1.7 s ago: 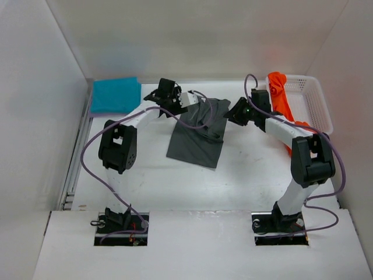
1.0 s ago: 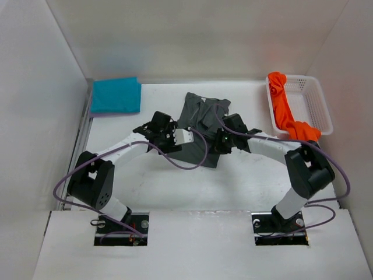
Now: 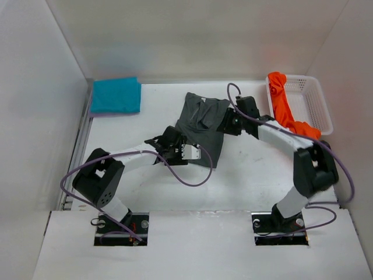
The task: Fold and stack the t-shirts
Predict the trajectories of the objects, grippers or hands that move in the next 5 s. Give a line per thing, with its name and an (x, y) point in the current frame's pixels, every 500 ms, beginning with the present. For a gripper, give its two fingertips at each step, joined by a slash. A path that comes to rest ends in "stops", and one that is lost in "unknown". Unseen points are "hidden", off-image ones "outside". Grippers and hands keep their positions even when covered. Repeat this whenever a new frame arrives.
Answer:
dark grey t-shirt: (200, 131) (200, 131) (201, 133) (206, 146) (210, 162) (210, 163) (210, 161) (210, 152) (210, 147) (211, 141) (212, 137)
robot's left gripper: (174, 144)/(174, 159) (176, 153)/(176, 156) (175, 161)/(175, 163) (175, 181)/(174, 183) (163, 181)/(161, 195) (172, 185)/(169, 197) (172, 188)/(172, 190) (183, 148)/(183, 150) (190, 130)/(190, 131) (193, 115)/(194, 116) (200, 113)/(201, 116)
robot's right gripper: (217, 130)/(222, 131) (211, 168)/(218, 173) (213, 169)/(213, 169) (208, 185)/(208, 185) (218, 203)/(218, 203) (218, 202)/(218, 202) (218, 203)/(218, 203) (232, 161)/(232, 161) (238, 147)/(238, 147) (238, 133)/(238, 133) (241, 133)/(241, 133)

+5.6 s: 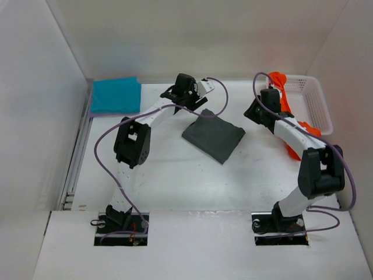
dark grey t-shirt: (214, 136) (214, 136) (209, 133) (207, 133) (206, 134) (199, 132) (186, 128) (163, 113) (145, 99) (124, 94) (114, 97)
robot's left gripper: (190, 93)/(197, 105) (189, 113)/(198, 122) (186, 130)/(191, 134) (177, 130)/(187, 136) (180, 130)/(190, 133) (195, 135)/(196, 135) (174, 125)/(176, 126) (147, 95)/(149, 96) (130, 82)/(132, 83) (106, 84)/(108, 84) (98, 88)/(100, 88)
robot's right gripper: (245, 113)/(249, 116) (231, 143)/(236, 147) (228, 138)/(229, 138) (227, 133)/(232, 135) (228, 140)/(234, 142) (231, 134)/(236, 137) (250, 129)/(255, 133) (255, 138)/(260, 142) (258, 145)/(264, 150) stops

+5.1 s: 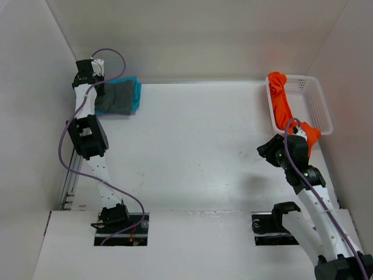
orange t-shirt: (291, 119) (291, 119) (291, 119) (291, 119) (291, 120) (255, 125) (218, 139) (194, 162) (194, 162) (192, 158) (184, 155)
robot's left gripper: (99, 93)/(102, 93) (85, 95)/(97, 96) (93, 89)/(108, 95) (120, 110)/(134, 116) (115, 111)/(130, 117) (103, 107)/(119, 111) (98, 109)/(115, 112) (157, 141)/(166, 155) (172, 179)/(177, 191) (175, 183)/(176, 185) (142, 111)/(154, 121)
robot's right gripper: (259, 147)/(265, 152) (262, 144)/(270, 149) (305, 126)/(323, 140) (307, 134)/(318, 146) (311, 129)/(311, 129) (267, 61)/(267, 61) (231, 73)/(236, 74) (235, 130)/(254, 135) (225, 142)/(239, 146) (229, 146)/(229, 146) (218, 154)/(218, 154)

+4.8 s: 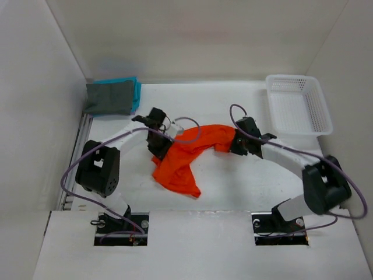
orange t-shirt: (189, 155) (180, 155) (199, 158) (208, 159) (210, 160) (208, 154) (198, 129) (200, 141) (200, 141) (199, 141) (195, 134)
robot's left gripper: (162, 158)/(164, 160) (141, 129)/(152, 142) (140, 143)/(149, 156) (177, 162)/(180, 178) (174, 176)/(175, 181) (169, 142)/(170, 144) (160, 135)/(161, 138) (158, 167)/(159, 180) (161, 174)/(162, 184) (160, 174)/(160, 176) (153, 118)/(154, 119)
robot's right gripper: (229, 150)/(229, 150) (219, 158)/(219, 158) (248, 107)/(248, 107) (250, 130)/(250, 130) (250, 134)/(250, 134) (248, 125)/(248, 125) (243, 109)/(243, 109) (236, 146)/(236, 146) (237, 144)/(237, 144) (238, 145)/(238, 145) (251, 115)/(251, 115)

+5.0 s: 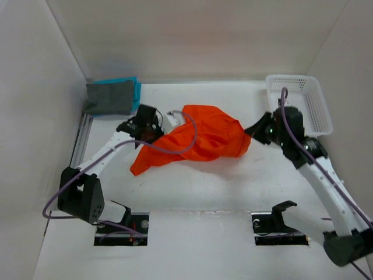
orange t-shirt: (195, 138) (192, 95) (196, 138) (197, 158) (198, 124) (202, 100) (202, 120) (196, 149) (195, 145) stops
robot's left gripper: (154, 136)/(155, 137) (124, 58)/(126, 59) (134, 166)/(134, 167) (130, 181)/(130, 182) (137, 107)/(138, 109) (124, 59)/(125, 60) (134, 147)/(135, 149) (134, 160)/(135, 161) (132, 146)/(133, 147) (132, 144)/(133, 145) (123, 140)/(129, 146)
robot's right gripper: (246, 129)/(246, 129) (283, 75)/(283, 75) (245, 185)/(245, 185) (233, 203)/(233, 203) (259, 114)/(259, 114) (269, 78)/(269, 78) (242, 171)/(242, 171) (242, 176)/(242, 176) (245, 152)/(245, 152) (242, 147)/(242, 147) (245, 140)/(253, 144)

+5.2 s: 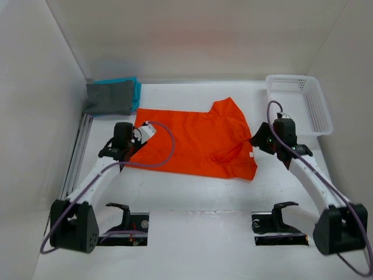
orange t-shirt: (195, 142) (195, 142) (196, 140) (195, 141) (190, 148) (190, 152) stops
robot's left gripper: (123, 139)/(130, 146) (128, 153)/(133, 164) (132, 154)/(133, 157) (130, 157)/(131, 159) (122, 169)/(123, 170) (116, 153)/(122, 167) (192, 155)/(195, 170) (213, 169)/(214, 182) (218, 167)/(219, 171) (218, 169)/(219, 172) (207, 153)/(209, 158)
robot's right gripper: (250, 140)/(259, 145) (242, 167)/(250, 172) (246, 175)/(253, 182) (244, 180)/(245, 181) (247, 184)/(247, 184) (248, 190)/(249, 190) stops

